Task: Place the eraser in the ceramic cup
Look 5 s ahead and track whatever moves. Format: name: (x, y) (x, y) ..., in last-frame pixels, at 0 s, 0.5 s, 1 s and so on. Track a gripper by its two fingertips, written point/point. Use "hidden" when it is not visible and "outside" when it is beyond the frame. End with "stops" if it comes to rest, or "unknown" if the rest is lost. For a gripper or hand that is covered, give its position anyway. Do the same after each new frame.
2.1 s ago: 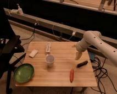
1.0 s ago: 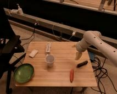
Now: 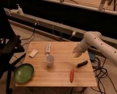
robot's right gripper: (75, 58)/(74, 52) (76, 59)/(74, 52) (77, 62)/(75, 53) (83, 64)/(78, 54) (87, 65)/(83, 56) (85, 65)/(83, 59) (85, 66)/(82, 58) (86, 68)/(81, 58) (85, 67)/(81, 61) (84, 67)/(81, 62) (83, 66)/(81, 61)

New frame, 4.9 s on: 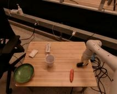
dark green cucumber: (82, 64) (82, 64) (80, 61) (79, 58) (77, 55) (75, 52) (74, 50) (72, 50) (70, 50) (68, 50) (67, 51)
robot's right gripper: (84, 66)/(81, 61) (83, 66)/(80, 61) (81, 65)/(80, 62) (81, 62)/(81, 61) (77, 53)/(76, 52) (73, 52)/(71, 47) (74, 53)/(72, 48) (69, 52)/(66, 47) (68, 52)/(65, 47) (67, 54)/(64, 49) (65, 53)/(61, 49)

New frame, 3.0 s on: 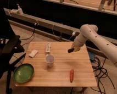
dark green cucumber: (74, 50) (72, 50) (70, 50) (68, 50) (67, 51) (65, 51) (63, 51) (61, 51) (59, 52) (57, 52) (53, 53)
robot's right gripper: (74, 53)/(72, 48) (69, 52)/(66, 47) (68, 52)/(65, 47) (67, 54)/(64, 49) (65, 53)/(61, 49) (65, 55)/(61, 50) (63, 56)/(58, 51) (62, 56)/(58, 51) (61, 57)/(56, 52) (59, 54)/(57, 52) (54, 55)/(54, 54)

